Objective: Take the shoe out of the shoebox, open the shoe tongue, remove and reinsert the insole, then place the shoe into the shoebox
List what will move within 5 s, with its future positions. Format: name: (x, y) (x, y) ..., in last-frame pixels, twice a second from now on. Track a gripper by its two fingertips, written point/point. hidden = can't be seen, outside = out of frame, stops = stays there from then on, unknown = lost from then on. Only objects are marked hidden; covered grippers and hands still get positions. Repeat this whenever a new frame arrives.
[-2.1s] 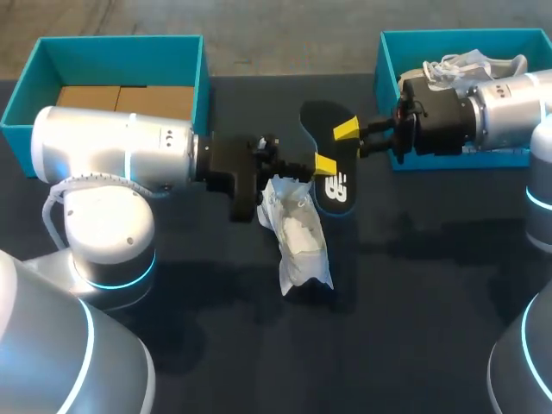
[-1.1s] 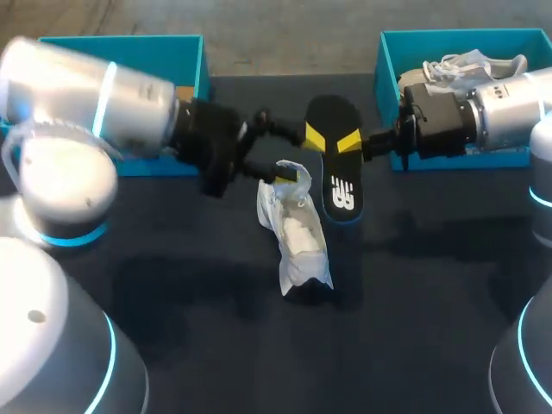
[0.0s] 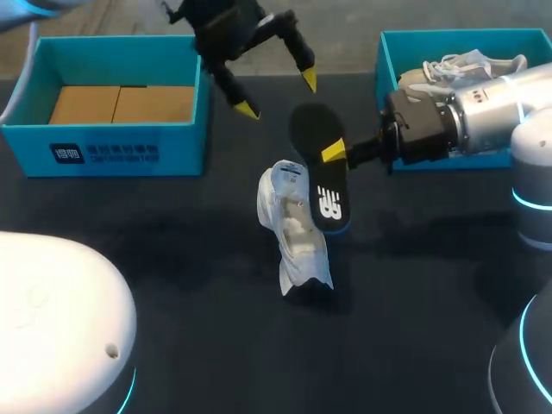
black insole with white logo: (322, 166) (321, 162) (321, 161) (322, 160) (326, 159) (329, 159) (332, 153) (334, 148) (328, 154) (322, 159) (315, 160)
robot's left gripper: (311, 89)/(260, 114) (319, 85)/(264, 99) (334, 81)/(277, 88) (342, 80)/(284, 86) (349, 68)/(292, 79) (329, 76)/(276, 94) (314, 88)/(271, 116) (301, 108)/(271, 142) (295, 112)/(282, 150) (303, 109)/(300, 146) (317, 104)/(316, 142)
robot's right gripper: (323, 159)/(323, 161) (322, 156)/(323, 158) (323, 153)/(323, 155) (323, 154)/(323, 155) (324, 154)/(324, 155) (331, 151)/(331, 152) (333, 145)/(333, 146) (335, 141)/(335, 142) (333, 139)/(333, 141) (325, 149)/(325, 151) (316, 151)/(316, 152)

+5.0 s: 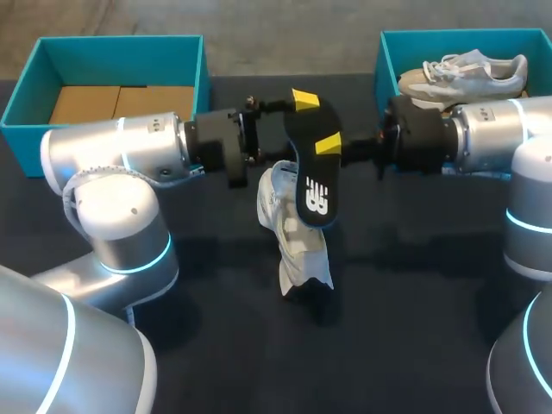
black insole with white logo: (315, 160) (315, 159) (317, 160) (316, 168) (315, 176) (314, 185) (315, 185) (313, 189) (308, 188) stops
robot's left gripper: (317, 104)/(316, 142) (322, 113)/(322, 142) (320, 127)/(320, 139) (322, 138)/(322, 141) (319, 153)/(319, 156) (318, 161)/(317, 164) (318, 163)/(318, 166) (317, 167)/(317, 170) (308, 173)/(308, 177) (311, 174)/(312, 178) (312, 175)/(312, 178)
robot's right gripper: (316, 151)/(316, 152) (315, 150)/(315, 152) (318, 150)/(318, 152) (322, 146)/(322, 155) (349, 136)/(353, 170) (389, 154)/(397, 187) (394, 154)/(403, 187) (394, 155)/(403, 187) (400, 165)/(410, 194) (395, 178)/(406, 205) (396, 181)/(407, 208)

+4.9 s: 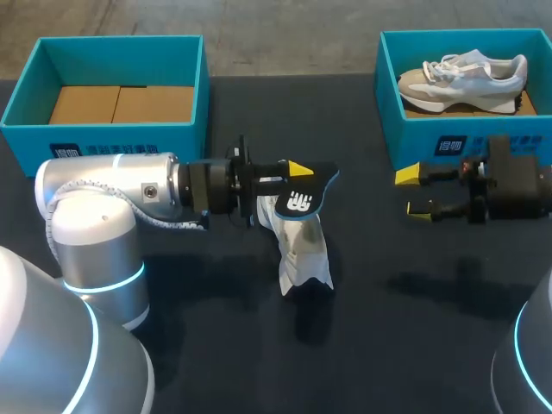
black insole with white logo: (307, 189) (307, 189) (307, 189) (305, 188) (302, 188) (297, 192) (292, 200) (286, 208) (285, 216) (286, 218) (290, 219)
robot's left gripper: (312, 175)/(312, 178) (312, 175)/(312, 178) (312, 175)/(312, 178) (312, 175)/(312, 178) (311, 174)/(311, 177) (306, 183)/(307, 187) (301, 197)/(301, 201) (293, 209)/(294, 212) (291, 216)/(292, 219) (293, 218)/(293, 221) (296, 221)/(296, 224)
robot's right gripper: (396, 181)/(407, 208) (396, 181)/(407, 208) (396, 181)/(407, 208) (396, 181)/(407, 208) (395, 187)/(409, 208) (370, 222)/(389, 237) (346, 248)/(368, 259) (346, 254)/(370, 265) (344, 261)/(369, 257) (333, 257)/(357, 252) (330, 257)/(355, 252)

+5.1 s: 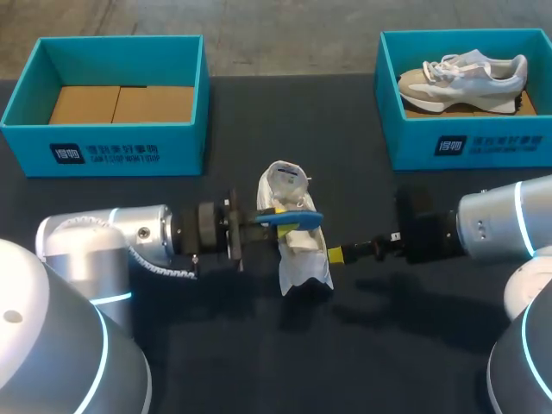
black insole with white logo: (291, 220) (297, 213) (300, 217) (302, 220) (302, 222) (301, 227) (300, 232) stops

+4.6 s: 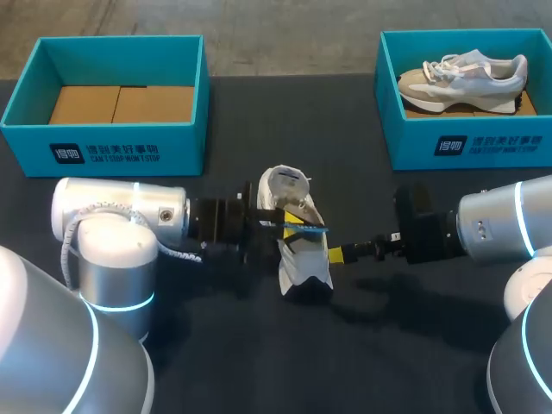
robot's left gripper: (301, 225)/(301, 228) (303, 221)/(303, 231) (306, 229)/(306, 232) (303, 232)/(302, 235) (303, 226)/(302, 233) (309, 226)/(308, 239) (305, 234)/(304, 236) (310, 222)/(309, 237) (312, 232)/(311, 235) (306, 230)/(306, 233) (315, 221)/(314, 239)

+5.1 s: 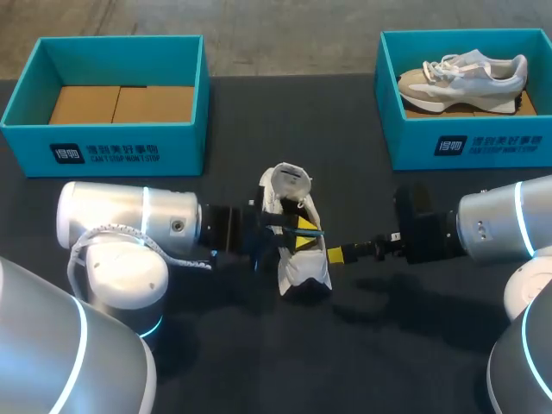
robot's left gripper: (314, 228)/(313, 238) (311, 234)/(310, 237) (309, 226)/(307, 241) (310, 206)/(307, 233) (302, 212)/(299, 229) (286, 216)/(286, 217) (272, 212)/(272, 212) (265, 205)/(264, 205) (263, 202)/(263, 203) (273, 192)/(272, 192) (279, 201)/(278, 201)
robot's right gripper: (330, 258)/(355, 252) (330, 258)/(355, 252) (330, 258)/(355, 252) (330, 257)/(355, 252) (330, 258)/(355, 252) (330, 258)/(355, 252) (330, 258)/(355, 252) (330, 258)/(355, 252) (331, 257)/(356, 251) (347, 234)/(374, 224) (367, 219)/(398, 214)

